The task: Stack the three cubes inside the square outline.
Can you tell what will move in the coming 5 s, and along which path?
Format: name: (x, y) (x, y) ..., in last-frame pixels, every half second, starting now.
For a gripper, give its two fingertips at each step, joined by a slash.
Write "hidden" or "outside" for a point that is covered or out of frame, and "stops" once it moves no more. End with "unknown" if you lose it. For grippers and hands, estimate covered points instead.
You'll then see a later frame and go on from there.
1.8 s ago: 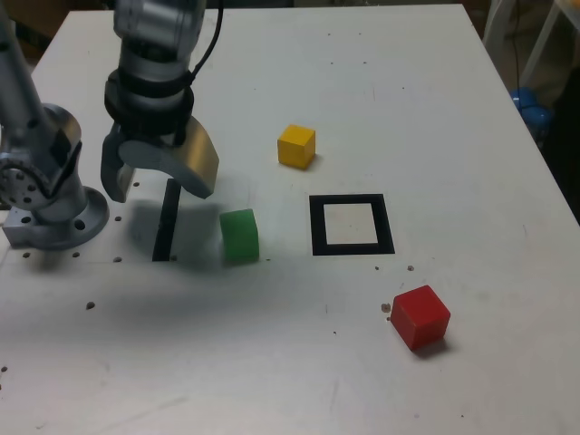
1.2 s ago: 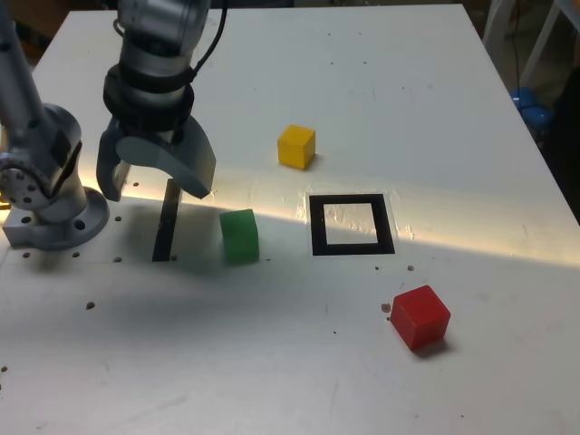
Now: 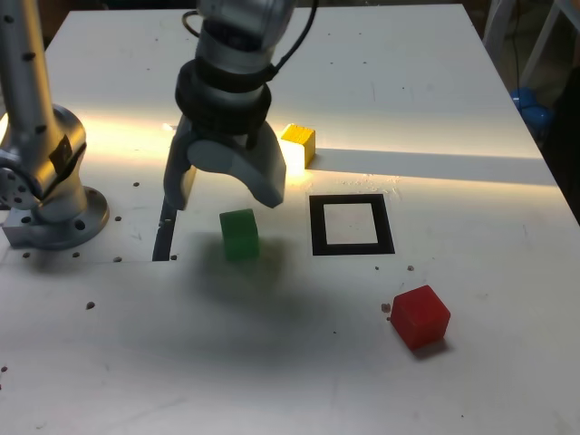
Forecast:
red cube: (420, 317) (420, 317) (420, 317) (420, 317) (420, 317) (418, 318) (397, 309) (360, 269) (334, 212) (336, 194) (344, 205)
gripper: (268, 217)/(188, 196) (331, 250)/(247, 219) (412, 280)/(322, 257) (447, 311)/(362, 299) (432, 325)/(377, 319) (416, 328)/(387, 324) (413, 328)/(384, 323) (360, 278)/(332, 271) (344, 220)/(317, 212) (346, 209)/(319, 202) (353, 219)/(327, 212)

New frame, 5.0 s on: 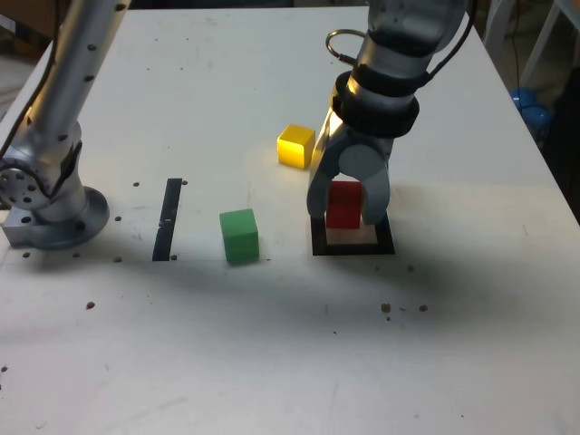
yellow cube: (296, 146) (296, 146) (296, 146) (296, 146) (296, 146) (296, 146) (295, 146) (292, 146) (294, 140) (305, 129) (328, 139)
gripper: (353, 219)/(327, 212) (389, 229)/(328, 213) (394, 229)/(320, 210) (340, 162)/(266, 142) (319, 173)/(253, 141) (324, 164)/(262, 135) (315, 166)/(270, 144) (297, 160)/(277, 151) (298, 160)/(278, 151) (317, 138)/(295, 131) (340, 155)/(316, 147)

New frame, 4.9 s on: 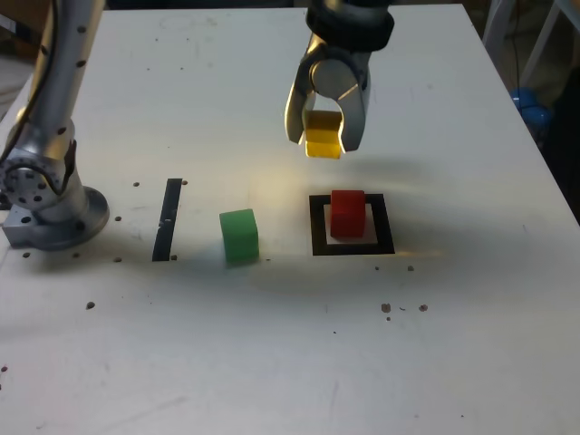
yellow cube: (324, 134) (344, 161) (350, 179) (349, 189) stops
green cube: (239, 236) (239, 236) (239, 236) (239, 236) (239, 236) (239, 236) (239, 236) (239, 236) (238, 235) (235, 235) (233, 213)
gripper: (334, 150)/(310, 142) (359, 177)/(334, 170) (356, 194)/(331, 185) (398, 208)/(321, 181) (368, 178)/(287, 154) (291, 183)/(211, 166) (278, 206)/(202, 196) (269, 236)/(196, 224) (243, 243)/(205, 237) (236, 239)/(213, 236) (232, 235)/(209, 231)

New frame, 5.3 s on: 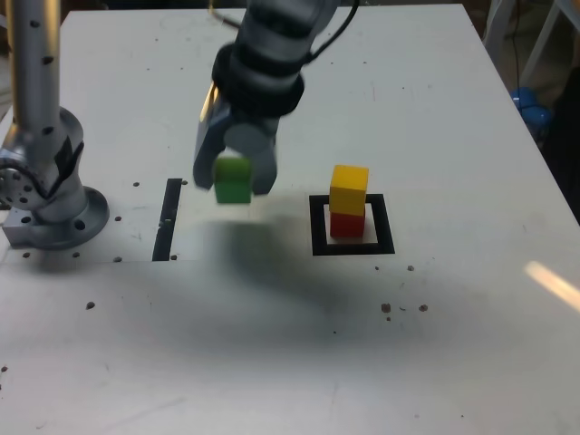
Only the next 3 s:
green cube: (233, 180) (298, 138) (330, 145) (341, 155) (351, 163) stops
gripper: (238, 188)/(215, 183) (308, 147)/(283, 140) (339, 154)/(315, 146) (351, 159)/(326, 152) (403, 182)/(321, 155) (398, 171)/(316, 146) (318, 139)/(235, 118)

